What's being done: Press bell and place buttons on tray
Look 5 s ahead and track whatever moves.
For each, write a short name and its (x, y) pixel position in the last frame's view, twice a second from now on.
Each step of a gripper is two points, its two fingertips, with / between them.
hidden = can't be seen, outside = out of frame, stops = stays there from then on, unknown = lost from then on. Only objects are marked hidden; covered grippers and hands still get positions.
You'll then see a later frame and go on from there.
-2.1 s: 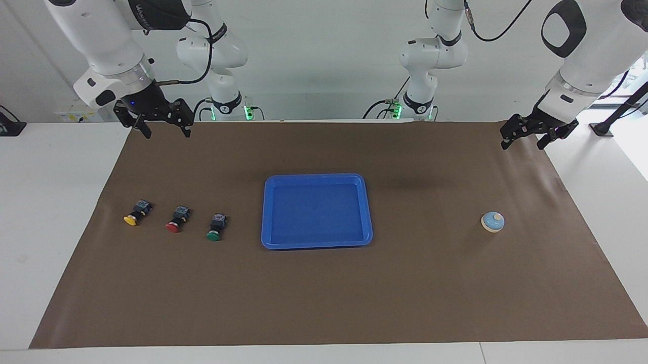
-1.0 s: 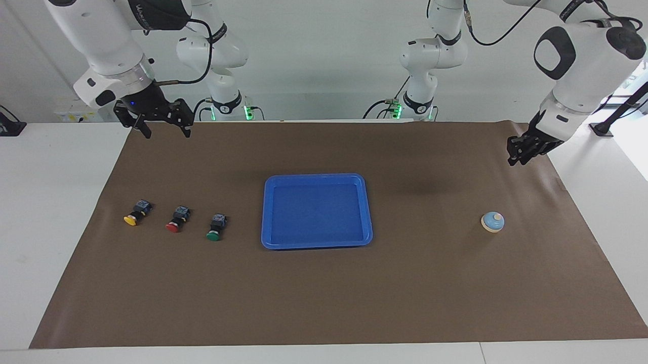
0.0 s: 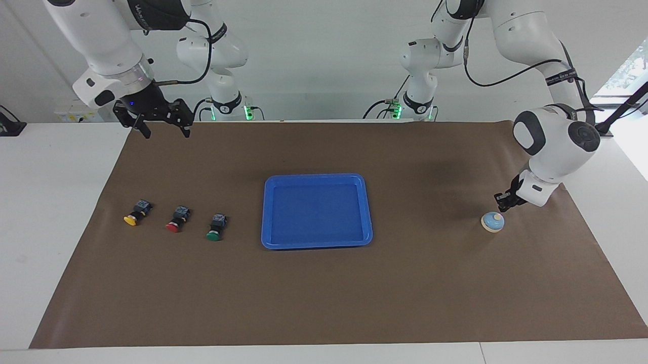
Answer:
green push button: (217, 226) (217, 226) (217, 226) (217, 226) (217, 226) (217, 226) (217, 226) (220, 220) (258, 209) (281, 208) (283, 213)
robot's left gripper: (504, 213)/(504, 213) (502, 216)/(502, 216) (501, 191)/(508, 190) (497, 147)/(526, 144) (490, 142)/(519, 140) (489, 141)/(518, 140) (490, 138)/(520, 136) stops
robot's right gripper: (149, 135)/(185, 134) (149, 135)/(185, 134) (149, 135)/(185, 134) (166, 160)/(201, 158) (196, 206)/(227, 204) (198, 221)/(227, 222) (207, 227)/(226, 227) (212, 222)/(225, 222) (253, 207)/(267, 206) (276, 209)/(289, 208) (273, 210)/(290, 209)

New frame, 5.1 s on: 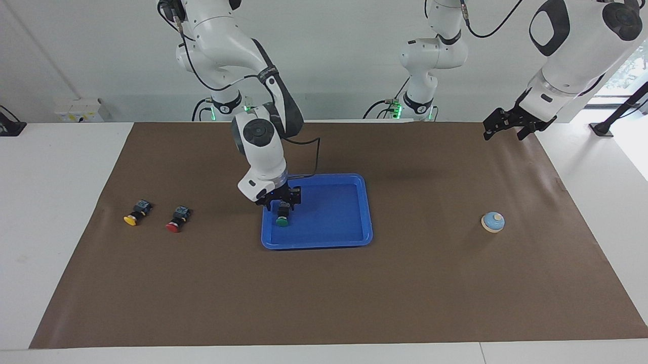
red push button: (178, 218) (178, 218) (178, 218) (178, 218) (178, 218) (181, 215) (183, 211) (247, 205) (305, 207) (313, 216) (312, 218)
robot's right gripper: (271, 210)/(291, 209) (241, 202)/(270, 203) (166, 207)/(196, 210) (164, 210)/(190, 216) (165, 212)/(191, 217) (174, 215)/(185, 218) (174, 207)/(187, 209) (250, 197)/(263, 198) (305, 206)/(318, 207) (308, 215)/(319, 216) (284, 206)/(311, 213)

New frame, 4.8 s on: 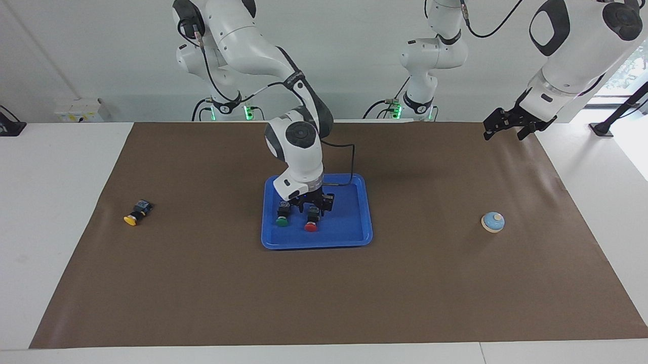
yellow push button: (138, 212) (138, 212) (138, 212) (138, 212) (138, 212) (140, 212) (143, 211) (189, 208) (285, 196) (338, 200) (337, 206)
robot's right gripper: (302, 211)/(321, 215) (233, 201)/(262, 209) (139, 204)/(167, 210) (125, 203)/(150, 212) (124, 204)/(149, 213) (131, 211)/(153, 219) (142, 210)/(153, 213) (187, 207)/(200, 208) (287, 196)/(300, 195) (332, 204)/(344, 201) (331, 211)/(342, 209)

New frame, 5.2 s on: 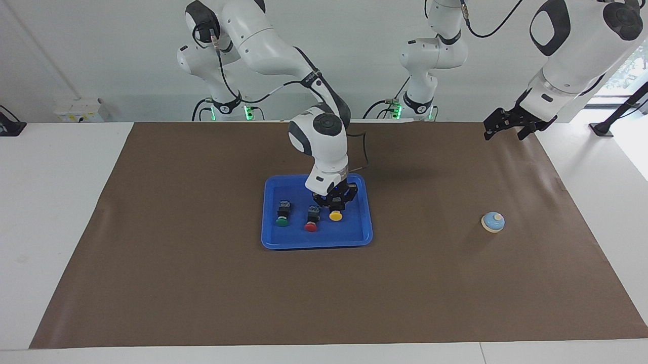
robot's left gripper: (490, 136)/(521, 135) (490, 136)/(521, 135) (490, 136)/(521, 135) (490, 136)/(521, 136) (496, 141)/(525, 139) (520, 176)/(521, 176) (516, 212)/(517, 212) (503, 218)/(503, 218) (510, 200)/(515, 199) (507, 148)/(537, 145) (501, 146)/(532, 143)
robot's right gripper: (331, 211)/(342, 209) (316, 207)/(344, 203) (236, 191)/(269, 189) (177, 157)/(212, 154) (157, 126)/(193, 124) stops

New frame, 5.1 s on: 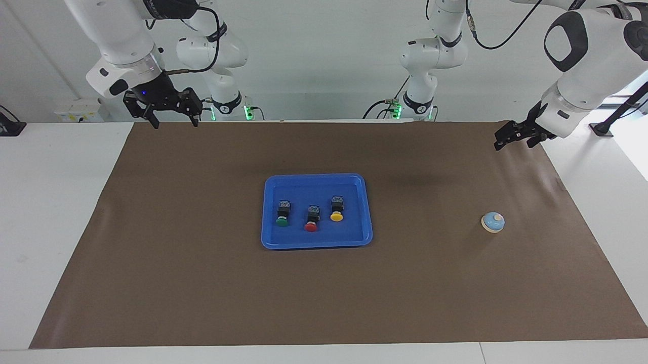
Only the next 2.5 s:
robot's left gripper: (500, 146)/(531, 143) (497, 141)/(528, 139) (498, 136)/(530, 134) (498, 136)/(530, 134) (490, 137)/(523, 136) (490, 137)/(522, 136)

